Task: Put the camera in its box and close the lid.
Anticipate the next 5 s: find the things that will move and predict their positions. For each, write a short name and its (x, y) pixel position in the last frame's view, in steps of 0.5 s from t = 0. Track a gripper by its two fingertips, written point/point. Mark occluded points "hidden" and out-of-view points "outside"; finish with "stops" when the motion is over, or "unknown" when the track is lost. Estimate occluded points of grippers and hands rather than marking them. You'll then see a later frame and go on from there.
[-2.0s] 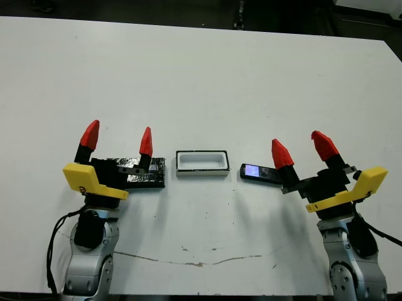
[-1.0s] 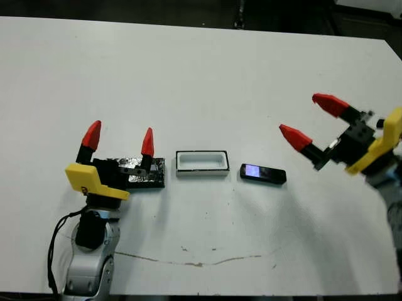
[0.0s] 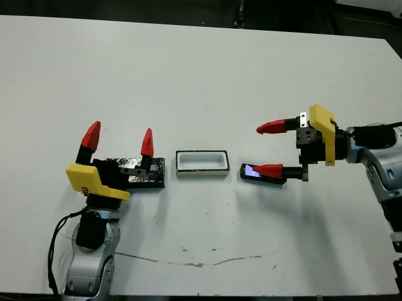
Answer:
small black camera: (263, 174) (263, 174) (263, 174) (263, 174) (263, 174) (263, 174) (263, 175) (263, 172) (259, 135) (235, 137) (211, 139)
right gripper: (252, 169)/(256, 130) (251, 174)/(252, 135) (249, 177)/(247, 137) (248, 183)/(244, 142) (248, 187)/(245, 147) (248, 188)/(245, 156) (245, 181)/(244, 166) (245, 178)/(244, 163) (241, 145)/(242, 130) (216, 149)/(218, 133) (192, 152)/(194, 136)

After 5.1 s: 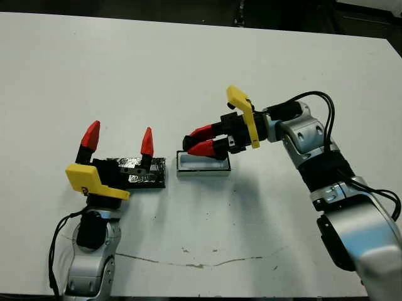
small black camera: (206, 140) (206, 143) (205, 147) (205, 150) (205, 153) (204, 155) (203, 161) stops
left gripper: (98, 121)/(149, 127) (98, 121)/(149, 127) (98, 121)/(149, 127) (98, 122)/(149, 127) (99, 122)/(149, 128) (99, 123)/(149, 129) (99, 123)/(149, 129) (99, 123)/(149, 129) (99, 122)/(150, 129) (99, 122)/(150, 128) (111, 108)/(150, 139)
right gripper: (187, 152)/(189, 136) (187, 155)/(188, 139) (187, 158)/(188, 142) (187, 160)/(187, 145) (188, 163)/(188, 148) (187, 165)/(187, 149) (188, 171)/(188, 149) (194, 172)/(194, 136) (236, 130)/(254, 97) (280, 160)/(307, 150) (290, 157)/(302, 152)

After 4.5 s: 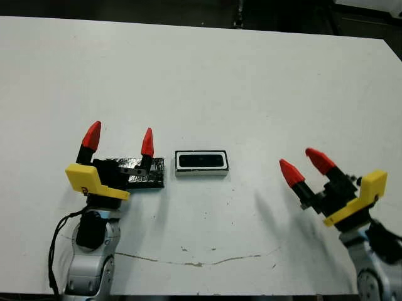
glossy black box lid: (134, 173) (134, 173) (134, 173) (134, 173) (134, 173) (134, 173) (134, 173) (134, 173) (137, 170) (139, 165) (141, 161)
left gripper: (99, 122)/(150, 128) (111, 108)/(150, 139) (122, 105)/(145, 151) (129, 119)/(132, 164) (133, 128)/(127, 172) (131, 135)/(125, 181) (128, 141)/(121, 187) (127, 145)/(120, 190) (124, 148)/(121, 187) (121, 151)/(122, 182) (119, 153)/(124, 178)
right gripper: (280, 160)/(307, 150) (290, 157)/(302, 152) (296, 155)/(300, 153) (299, 154)/(303, 153) (301, 154)/(305, 152) (300, 154)/(305, 152) (300, 154)/(304, 153) stops

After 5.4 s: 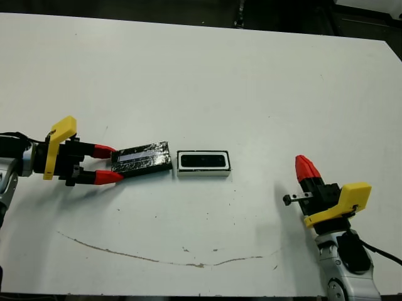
glossy black box lid: (141, 160) (146, 145) (163, 147) (172, 151) (178, 154) (185, 154) (192, 155) (192, 152) (194, 153) (199, 156) (205, 159)
left gripper: (119, 154)/(124, 177) (123, 144)/(130, 164) (140, 143)/(144, 165) (149, 145)/(153, 168) (155, 147)/(159, 171) (161, 148)/(167, 173) (168, 149)/(175, 174) (168, 150)/(175, 174) (171, 151)/(176, 175) (176, 150)/(181, 175) (182, 150)/(186, 175)

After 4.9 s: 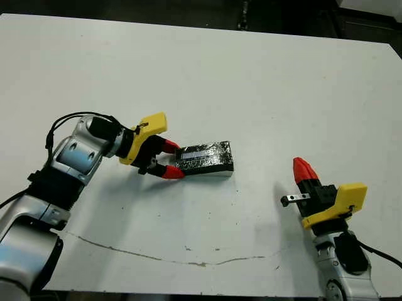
left gripper: (182, 150)/(185, 175) (185, 150)/(188, 176) (187, 150)/(190, 176) (193, 146)/(196, 176) (199, 142)/(202, 176) (205, 137)/(208, 176) (188, 138)/(192, 175) (171, 132)/(178, 169) (158, 103)/(178, 133) (180, 104)/(197, 120) (205, 117)/(210, 122)

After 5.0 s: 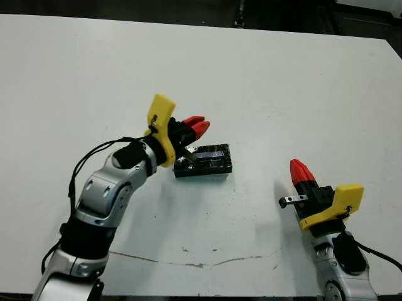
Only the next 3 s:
left gripper: (205, 117)/(210, 122) (213, 123)/(217, 127) (221, 128)/(224, 131) (229, 134)/(231, 136) (199, 141)/(201, 144) (153, 112)/(156, 114) (124, 115)/(128, 116)
right gripper: (291, 161)/(296, 159) (293, 161)/(298, 160) (295, 162)/(299, 161) (297, 163)/(301, 162) (298, 163)/(301, 162) (297, 157)/(301, 155) (298, 140)/(302, 139)

